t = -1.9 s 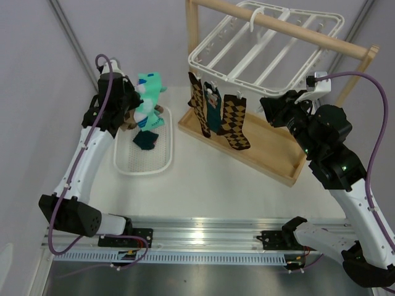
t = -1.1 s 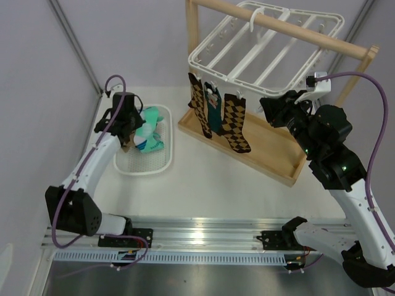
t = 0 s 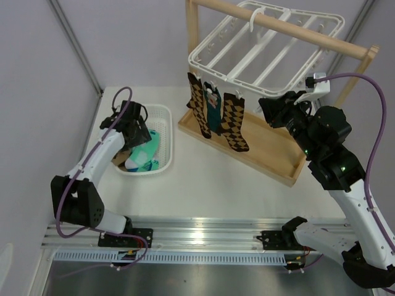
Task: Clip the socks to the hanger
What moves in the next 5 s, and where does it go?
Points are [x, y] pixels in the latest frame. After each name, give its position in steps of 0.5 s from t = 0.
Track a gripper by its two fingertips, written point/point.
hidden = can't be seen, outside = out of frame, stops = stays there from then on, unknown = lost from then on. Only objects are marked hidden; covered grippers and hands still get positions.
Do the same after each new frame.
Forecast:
mint green patterned sock: [144, 152] [144, 152] [144, 153] [143, 154] [143, 155] [143, 152] [143, 150] [145, 152] [146, 153] [149, 153] [155, 152]
tan and brown argyle sock: [123, 159] [124, 158] [125, 158] hidden hidden hidden hidden hidden [118, 148] [123, 152] [132, 155]
robot's left gripper: [129, 148]/[145, 142] [141, 110]/[156, 104] [160, 136]/[162, 136] [157, 149]/[160, 148] [146, 145]/[155, 144] [147, 138]/[157, 137] [142, 124]/[157, 124] [144, 133]/[156, 136] [145, 134]/[145, 134] [147, 104]/[147, 104] [149, 130]/[149, 130]

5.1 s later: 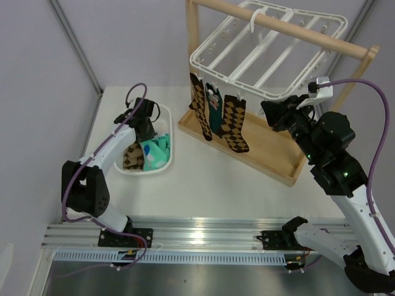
dark teal reindeer sock: hidden [139, 129] [139, 129] [139, 129] [139, 129] [137, 125] [151, 120] [182, 130] [208, 167] [207, 192] [207, 192]
robot's left gripper: [148, 138]/[148, 138] [131, 138]/[149, 129] [137, 117]/[151, 113] [133, 125]/[147, 120] [136, 134]/[144, 131] [136, 128]/[136, 128] [148, 93]/[148, 93] [186, 114]/[186, 114] [204, 180]/[204, 181] [176, 185]/[192, 184] [226, 183]/[235, 188]

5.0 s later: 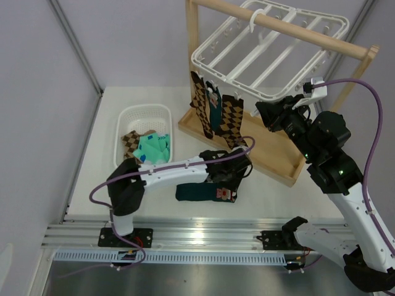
dark teal reindeer sock: [207, 192] [207, 192] [206, 192] [205, 192] [199, 190] [218, 159] [233, 137] [235, 137] [235, 135] stops
robot's left gripper: [226, 183]/[235, 188] [230, 189]/[237, 192] [229, 190]/[234, 193] [230, 192]/[232, 193] [224, 187]/[224, 187] [235, 137]/[235, 137] [242, 125]/[242, 125] [244, 124]/[244, 124] [243, 120]/[243, 120] [242, 118]/[242, 118] [244, 117]/[244, 117]
robot's right gripper: [258, 103]/[261, 102] [259, 103]/[262, 102] [259, 103]/[262, 102] [258, 103]/[261, 103] [259, 103]/[262, 103] [259, 103]/[262, 102] [257, 103]/[260, 102] [252, 101]/[255, 100] stops

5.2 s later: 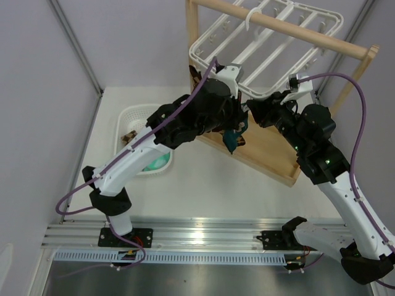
dark teal reindeer sock: [235, 134] [231, 134] [245, 130] [252, 128] [261, 127] [266, 125] [259, 123] [241, 126] [242, 127] [249, 125] [257, 126]
white plastic clip hanger: [264, 44] [261, 46] [258, 46] [257, 44] [254, 42] [253, 39] [253, 40] [255, 46] [257, 45] [256, 44] [252, 43]
orange and dark brown argyle sock: [199, 99] [196, 97] [195, 98] [193, 104] [194, 108] [197, 114] [194, 106] [190, 98] [192, 98] [193, 101] [193, 110]
dark teal reindeer sock: hidden [209, 102] [210, 103] [211, 107] [213, 110] [218, 113] [213, 108] [203, 102] [205, 103] [210, 104] [212, 112]
orange and dark brown argyle sock: [230, 119] [227, 119] [230, 118] [231, 120] [237, 123] [243, 123] [236, 120] [221, 117] [224, 118] [229, 118] [236, 122]
robot's left gripper: [243, 114]/[243, 114] [242, 116]/[242, 116] [221, 121]/[238, 126] [185, 122]/[208, 126] [152, 136]/[175, 135] [146, 142]/[169, 141] [145, 143]/[168, 142] [147, 143]/[170, 143] [148, 143]/[170, 143] [135, 148]/[159, 146] [96, 168]/[118, 163]
robot's right gripper: [249, 101]/[252, 100] [243, 107]/[260, 104] [257, 111]/[278, 108] [280, 99]/[304, 102] [276, 93]/[300, 97] [278, 87]/[301, 92] [269, 90]/[288, 93] [249, 100]/[265, 99] [225, 108]/[240, 105] [244, 120]/[268, 115] [302, 147]/[330, 145]

